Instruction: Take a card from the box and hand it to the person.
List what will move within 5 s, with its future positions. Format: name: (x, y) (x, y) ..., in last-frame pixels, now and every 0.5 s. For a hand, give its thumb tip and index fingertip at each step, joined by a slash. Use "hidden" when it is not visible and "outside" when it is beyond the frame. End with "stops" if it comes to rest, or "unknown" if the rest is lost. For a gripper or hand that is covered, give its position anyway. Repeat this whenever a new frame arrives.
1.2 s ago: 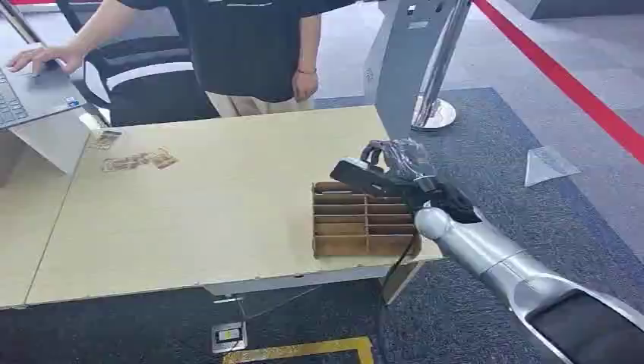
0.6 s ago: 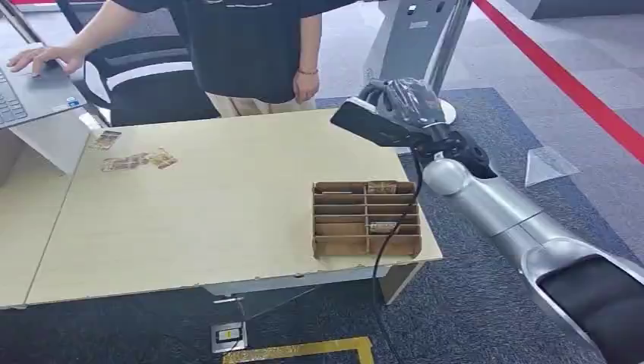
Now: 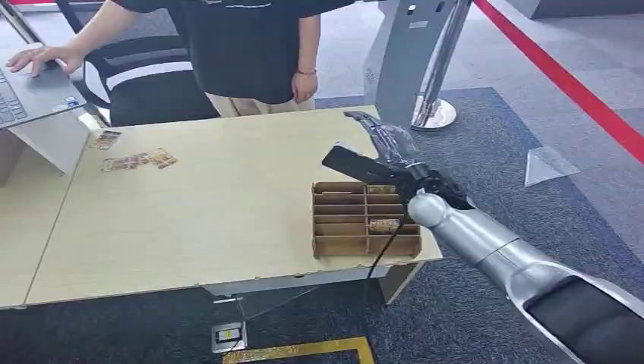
gold patterned card: (381, 189) hidden hidden (381, 189) (381, 189) (381, 189) (381, 189) hidden hidden hidden (378, 137)
robot hand: (360, 157)/(345, 114) (355, 171)/(349, 160) (370, 181)/(363, 164) (375, 187)/(366, 171) (377, 188)/(367, 173) (379, 188)/(370, 173) (381, 188)/(375, 173) (382, 189)/(378, 179) (382, 190)/(380, 182) (380, 178)/(376, 169) (385, 132)/(381, 121)
human hand on the right: (295, 98)/(300, 103) (293, 97)/(298, 102) (293, 96)/(299, 101) (293, 97)/(299, 102) (293, 96)/(299, 101) (293, 96)/(299, 101) (293, 96)/(299, 101) (294, 96)/(299, 101) (293, 96)/(299, 101) (290, 94)/(295, 101) (307, 90)/(310, 100)

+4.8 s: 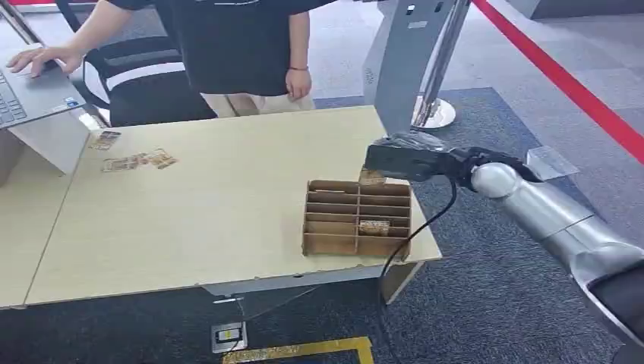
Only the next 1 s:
gold patterned card: (372, 174) (386, 81) (396, 64)
robot hand: (377, 169)/(373, 159) (396, 76)/(392, 64) (404, 76)/(404, 59)
human hand on the right: (288, 94)/(293, 101) (336, 84)/(336, 99) (399, 56)/(406, 68)

